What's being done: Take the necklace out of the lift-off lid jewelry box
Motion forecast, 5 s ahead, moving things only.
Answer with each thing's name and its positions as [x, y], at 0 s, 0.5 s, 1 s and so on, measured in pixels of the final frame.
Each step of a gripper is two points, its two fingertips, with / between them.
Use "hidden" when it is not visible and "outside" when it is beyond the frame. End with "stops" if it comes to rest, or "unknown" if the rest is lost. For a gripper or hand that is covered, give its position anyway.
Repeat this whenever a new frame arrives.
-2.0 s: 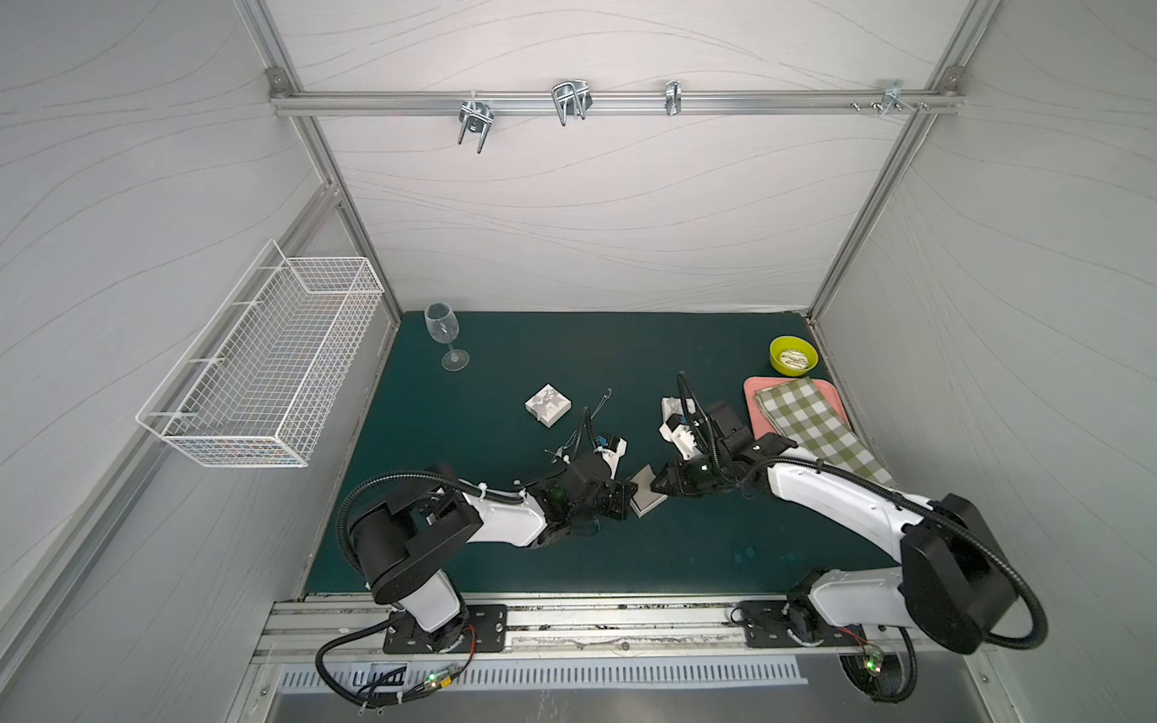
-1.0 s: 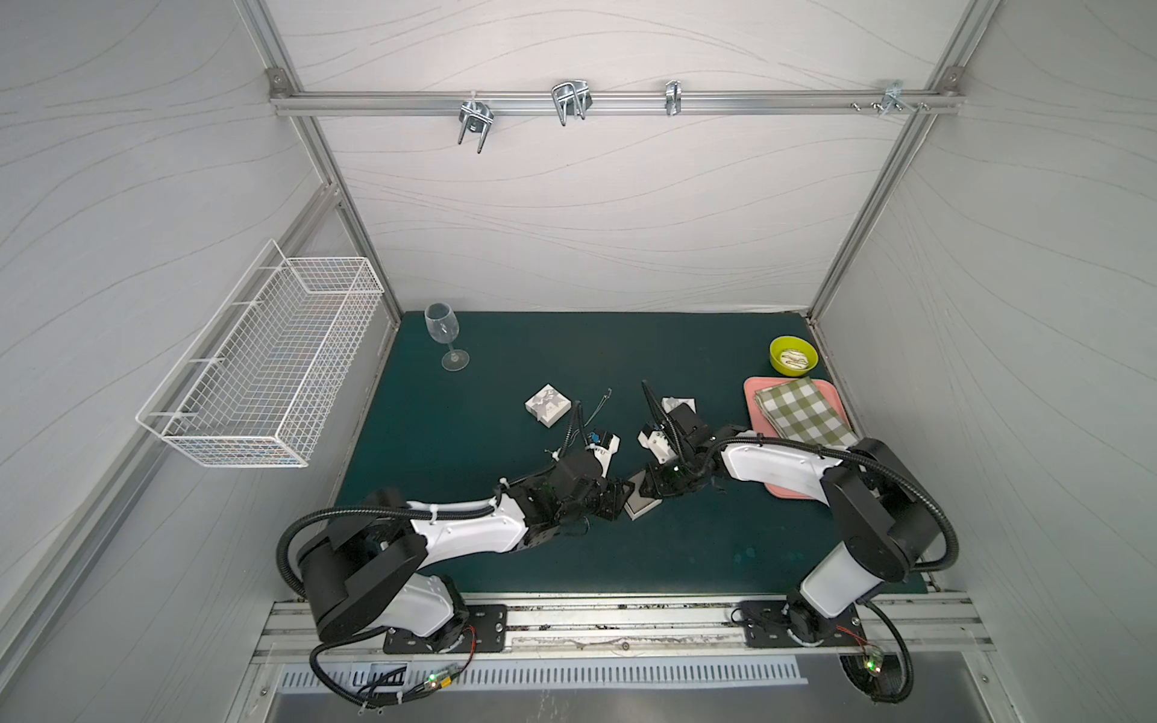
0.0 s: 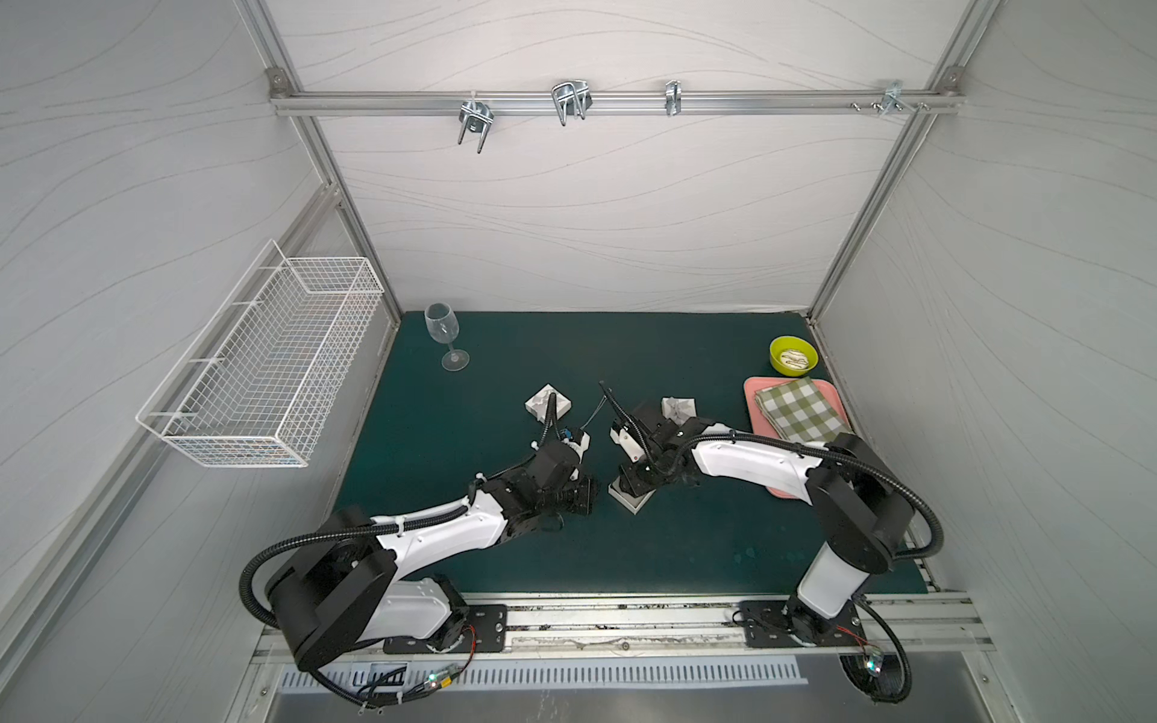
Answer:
white box lid with bow: [680, 414] [680, 414] [680, 414] [680, 414] [680, 414] hidden [680, 414] [680, 420] [681, 449] [678, 461] [676, 464]
left gripper: [589, 512]/[591, 481] [589, 512]/[591, 481] [589, 512]/[591, 481] [587, 512]/[589, 481] [585, 513]/[588, 483] [586, 519]/[591, 487] [613, 526]/[622, 497] [613, 525]/[622, 496] [590, 534]/[598, 505] [580, 543]/[587, 512] [580, 542]/[586, 510]
right gripper: [620, 484]/[631, 495] [620, 486]/[632, 498] [618, 480]/[630, 492] [614, 483]/[627, 494] [613, 476]/[625, 489] [621, 437]/[632, 451] [653, 370]/[660, 381] [653, 395]/[664, 405] [663, 428]/[674, 439] [656, 449]/[667, 460] [655, 453]/[666, 466]

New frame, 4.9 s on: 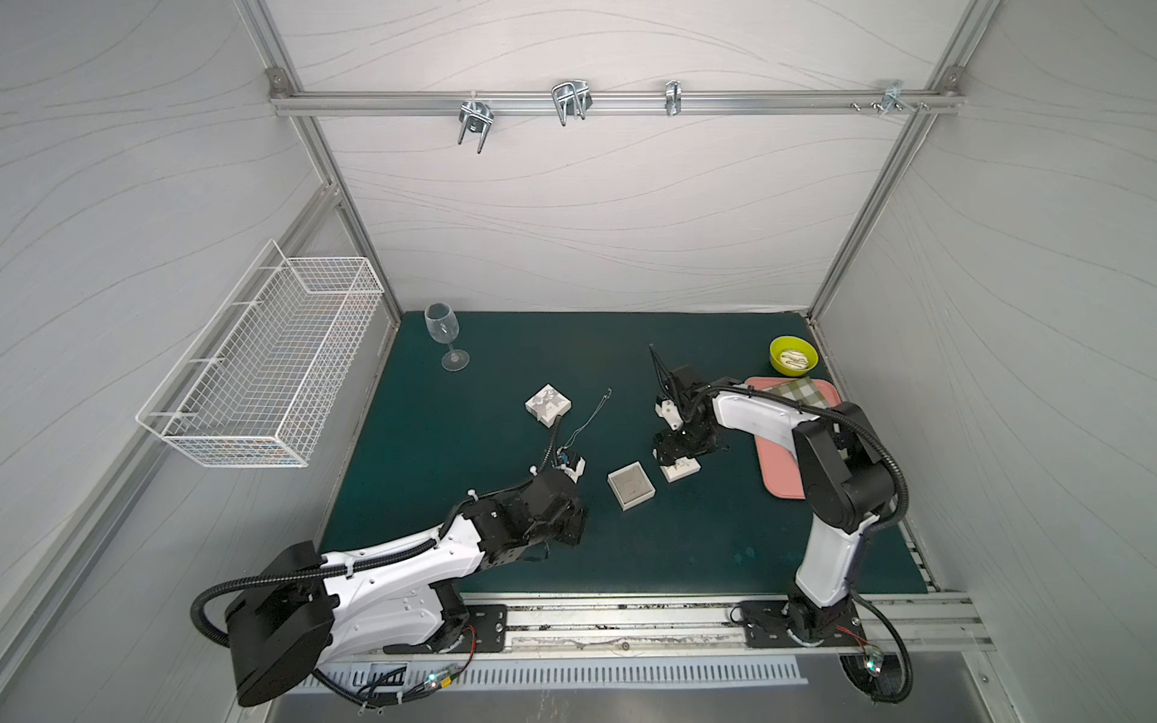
white box lid with bow: [678, 463] [671, 469] [664, 476] [657, 481] [651, 478] [650, 474] [648, 476] [645, 477] [642, 479] stops
left gripper: [578, 544]/[586, 512] [584, 535]/[589, 504] [589, 526]/[592, 497] [597, 515]/[599, 488] [609, 506]/[609, 479] [616, 504]/[612, 476] [615, 505]/[610, 476] [608, 507]/[605, 479] [602, 510]/[600, 483] [602, 510]/[602, 481] [613, 504]/[611, 479]
right gripper: [656, 452]/[667, 465] [650, 459]/[662, 471] [645, 466]/[657, 477] [639, 472]/[652, 483] [632, 469]/[645, 481] [630, 466]/[643, 478] [628, 467]/[641, 479] [625, 467]/[638, 479] [622, 468]/[634, 479] [622, 470]/[634, 483] [616, 474]/[629, 486]

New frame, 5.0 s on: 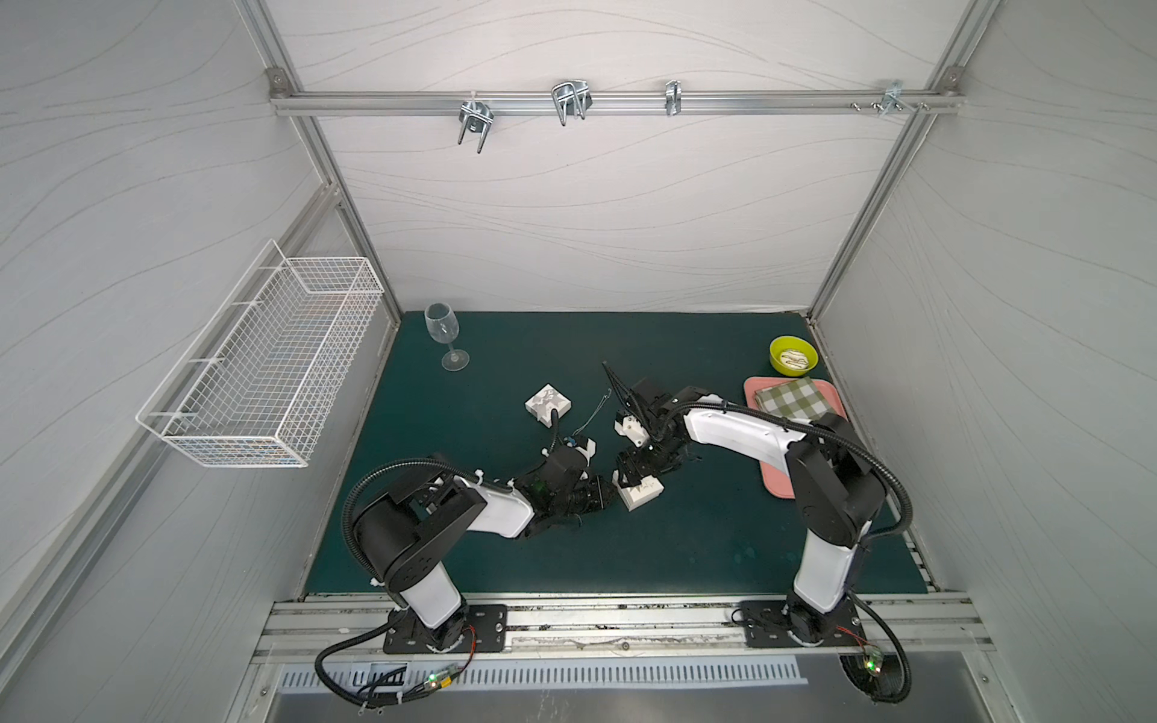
white jewelry box base: [636, 488] [636, 487] [636, 486] [636, 486] [636, 486] [638, 466] [640, 446] [642, 427] stops
white box lid with bow: [640, 486] [638, 485] [636, 484] [636, 483] [636, 483] [638, 463] [640, 444] [642, 425] stops
left gripper: [613, 504]/[611, 479] [611, 502]/[609, 477] [608, 501]/[606, 476] [604, 502]/[604, 477] [604, 501]/[604, 475] [606, 480]/[606, 455] [609, 460]/[607, 436] [611, 439]/[609, 416] [571, 419]/[578, 399] [532, 399]/[546, 383] [530, 401]/[544, 385]
right gripper: [616, 474]/[629, 486] [616, 474]/[631, 484] [621, 473]/[636, 482] [632, 473]/[644, 480] [627, 475]/[642, 483] [639, 448]/[651, 457] [650, 421]/[660, 432] [662, 394]/[669, 407] [610, 399]/[619, 413] [559, 405]/[569, 419] [542, 412]/[559, 428]

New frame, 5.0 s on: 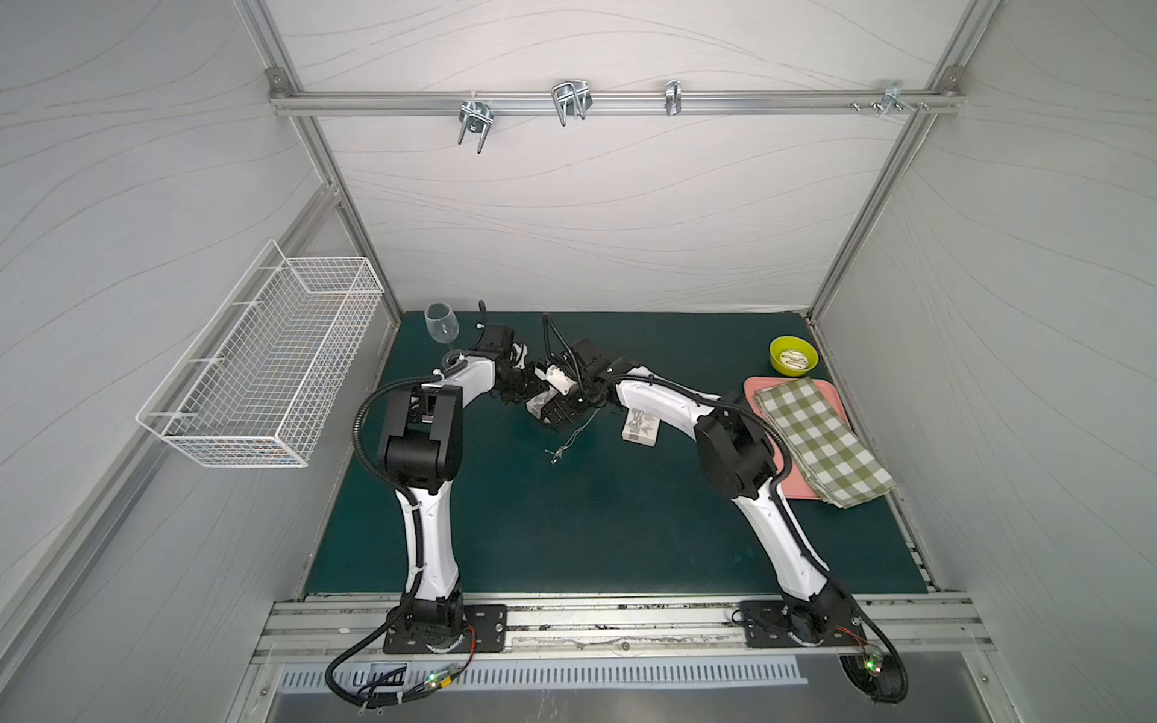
white box lid with bow: [548, 405] [549, 415] [549, 425] [548, 432] [550, 432] [552, 433] [554, 437] [590, 446] [644, 456] [676, 463] [674, 468]
white jewelry box base: [548, 408] [549, 419] [549, 429] [548, 436] [550, 436] [552, 436] [554, 440] [589, 448] [642, 458] [672, 464] [669, 468]
left gripper: [530, 401]/[544, 385] [529, 413]/[542, 395] [526, 424]/[538, 406] [518, 435]/[532, 419] [507, 446]/[523, 430] [497, 456]/[517, 436] [496, 457]/[516, 437] [525, 480]/[544, 456] [572, 517]/[593, 488] [610, 540]/[641, 509] [626, 528]/[659, 496]
right gripper: [542, 412]/[559, 428] [539, 418]/[556, 433] [543, 434]/[562, 449] [551, 456]/[571, 470] [544, 449]/[565, 462] [533, 433]/[554, 447] [538, 443]/[559, 454] [575, 450]/[596, 463] [627, 456]/[652, 471] [653, 460]/[686, 476] [649, 465]/[684, 479]

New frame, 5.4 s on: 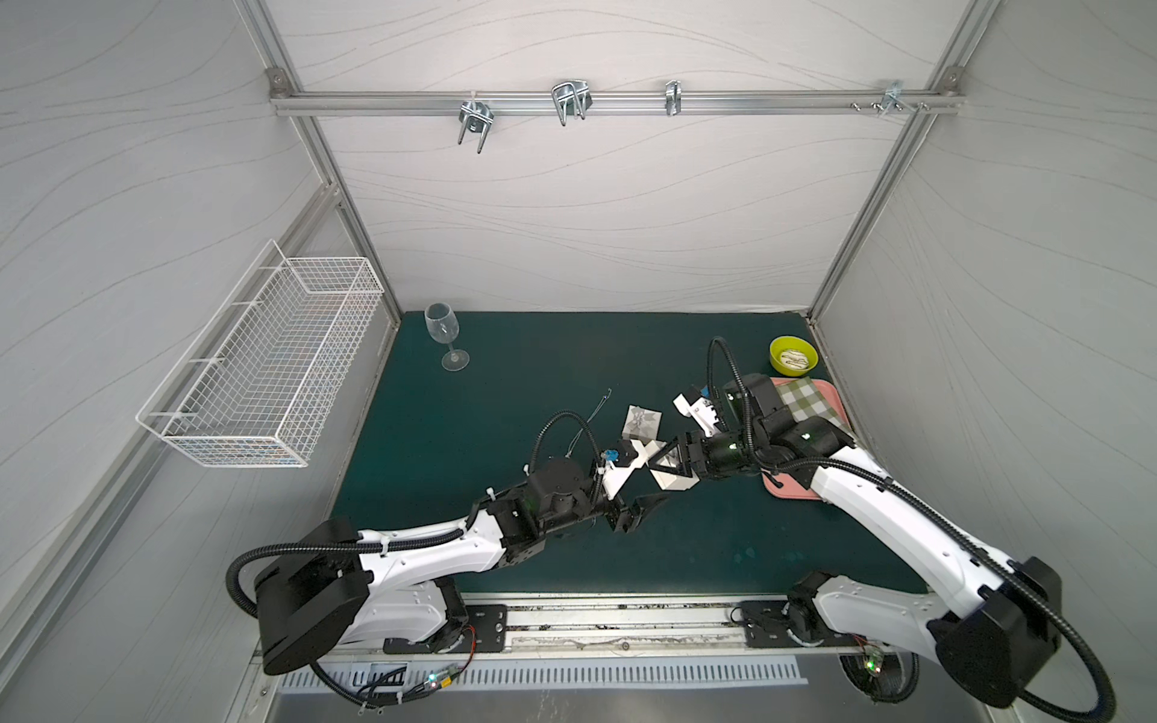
white box lid with bow: [673, 466] [671, 465] [670, 463] [669, 459] [670, 462] [672, 466] [671, 471] [671, 474] [674, 472] [695, 469] [704, 472]
white jewelry box base: [667, 466] [666, 465] [665, 463] [665, 461] [666, 463] [667, 466] [666, 471] [664, 474] [662, 473] [651, 474] [644, 474]
left gripper: [634, 526]/[665, 497] [634, 523]/[663, 493] [633, 519]/[660, 488] [629, 517]/[658, 484] [623, 529]/[655, 498] [619, 540]/[656, 511] [625, 531]/[660, 505] [627, 524]/[660, 501] [625, 520]/[657, 498] [616, 521]/[647, 497] [609, 522]/[643, 496]
right gripper: [647, 463]/[682, 477] [647, 462]/[682, 476] [647, 459]/[681, 474] [648, 455]/[680, 470] [651, 459]/[682, 472] [653, 465]/[683, 476] [652, 471]/[683, 481] [652, 472]/[684, 482] [655, 467]/[687, 478] [676, 459]/[702, 470] [690, 451]/[712, 462]

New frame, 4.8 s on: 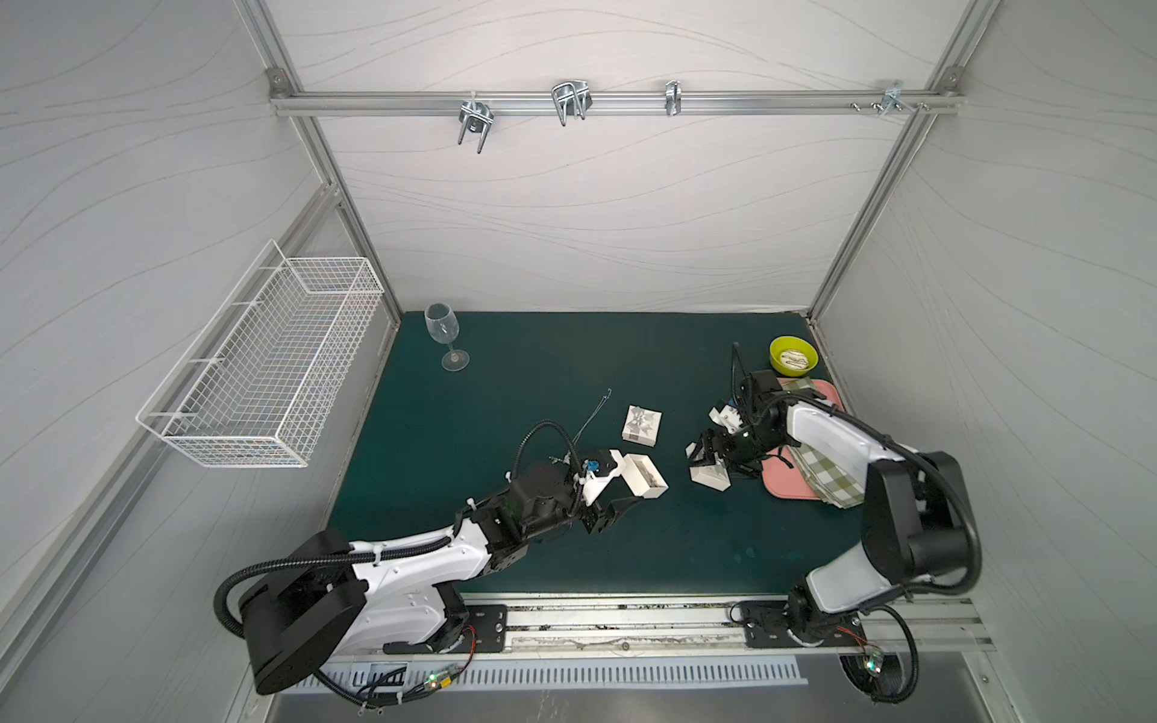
white jewelry box base: [644, 475] [645, 472] [649, 466] [649, 466] [653, 475] [658, 498] [649, 510] [649, 512] [648, 513] stops
left gripper: [609, 522]/[642, 497] [609, 522]/[644, 495] [613, 521]/[645, 492] [613, 521]/[645, 492] [606, 528]/[637, 497] [592, 541]/[616, 507] [590, 533]/[606, 506] [597, 528]/[606, 504] [599, 527]/[612, 504] stops
right gripper: [689, 455]/[712, 466] [691, 445]/[712, 455] [660, 465]/[678, 475] [663, 466]/[673, 474] [668, 472]/[674, 482] [671, 487]/[675, 503] [657, 497]/[666, 514] [649, 501]/[662, 517] [637, 508]/[650, 524] [628, 508]/[643, 526] [627, 509]/[643, 527]

